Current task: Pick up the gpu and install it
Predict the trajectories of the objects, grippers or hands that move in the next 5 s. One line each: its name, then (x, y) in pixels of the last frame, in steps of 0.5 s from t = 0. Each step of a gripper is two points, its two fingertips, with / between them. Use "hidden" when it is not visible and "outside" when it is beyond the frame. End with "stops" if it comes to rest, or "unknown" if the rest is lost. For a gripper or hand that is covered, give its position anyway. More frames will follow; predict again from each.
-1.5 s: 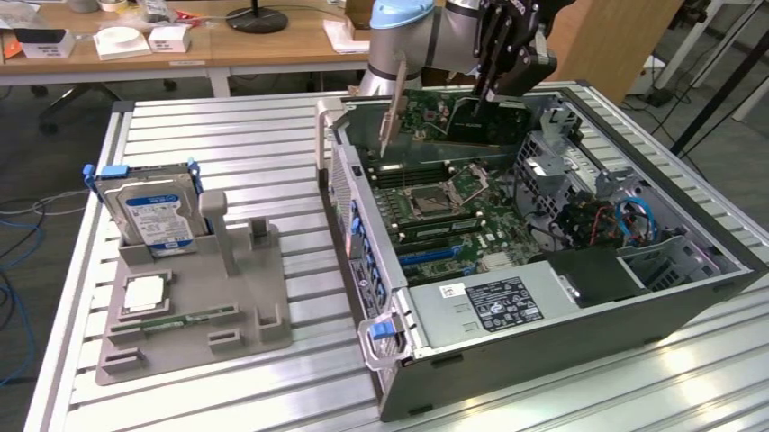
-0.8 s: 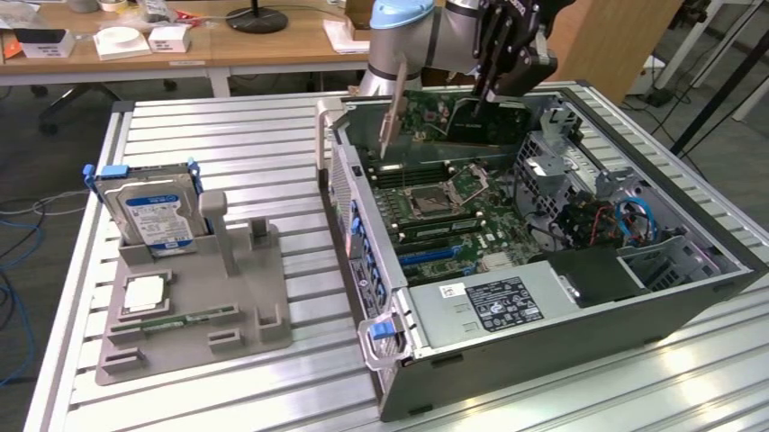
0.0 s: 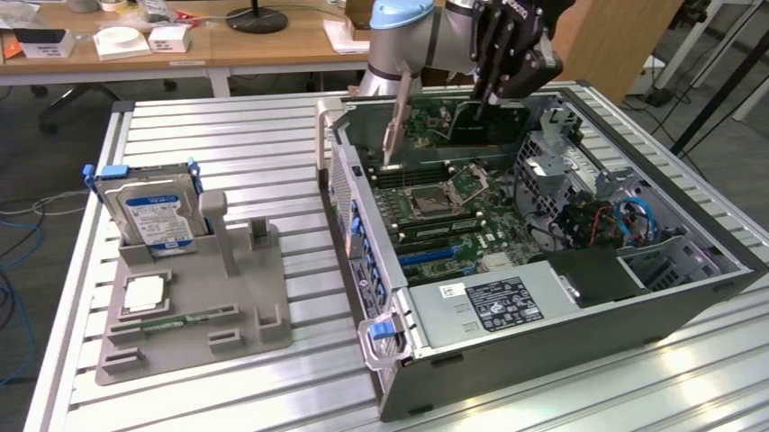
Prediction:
green graphics card: (460, 122) (462, 127) (464, 132) (466, 135) (466, 136) (466, 137) (465, 142) (463, 149) (462, 155) (460, 162) (458, 168)
gripper: (476, 112)/(482, 121) (476, 116)/(482, 125) (479, 121)/(485, 130) (480, 124)/(486, 133) (480, 125)/(486, 133) (480, 125)/(486, 134) (480, 130)/(487, 139) (479, 137)/(485, 146) (477, 143)/(483, 152) (475, 150)/(481, 159) (473, 156)/(479, 165)

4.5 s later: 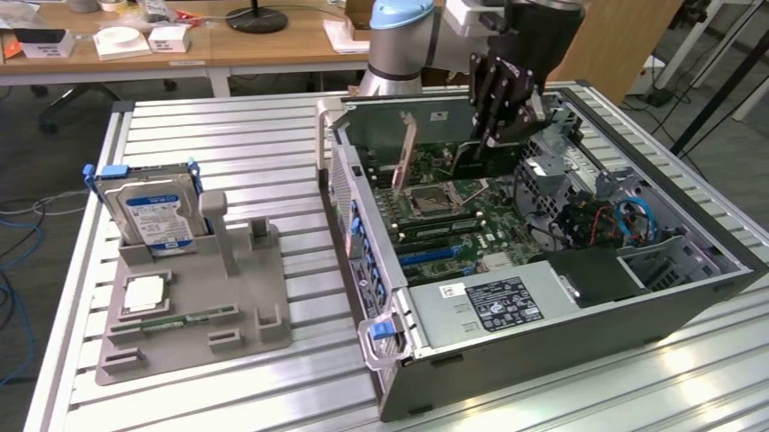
green graphics card: (460, 162) (458, 168) (455, 174) (453, 180) (451, 186) (449, 190) (447, 196) (445, 200) (444, 204) (443, 209) (442, 213)
gripper: (475, 150)/(481, 159) (473, 156)/(479, 165) (471, 162)/(477, 171) (469, 167)/(475, 176) (468, 173)/(473, 182) (466, 178)/(471, 187) (465, 182)/(469, 191) (465, 184)/(470, 193) (464, 190)/(469, 199) (462, 195)/(467, 204) (460, 200)/(465, 209)

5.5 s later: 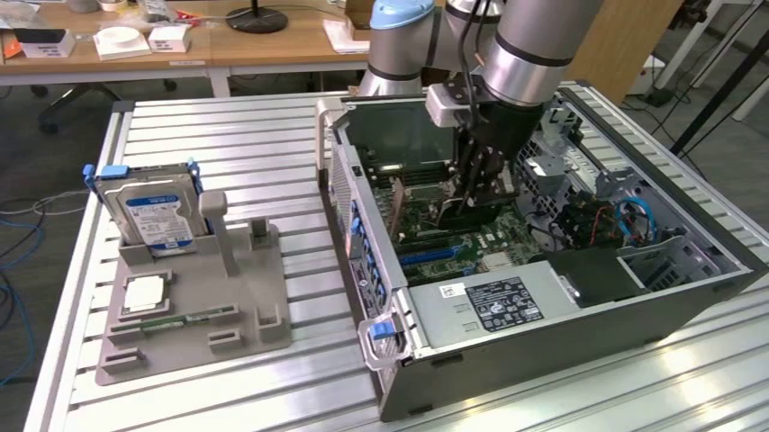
green graphics card: (441, 217) (440, 220) (439, 223) (437, 226) (434, 230) (432, 232) (430, 234) (429, 235) stops
gripper: (459, 205)/(464, 214) (458, 209)/(463, 218) (458, 213)/(463, 222) (457, 214)/(461, 223) (452, 218)/(456, 227) (449, 221)/(453, 230) (446, 222)/(450, 231) (443, 223)/(447, 232) stops

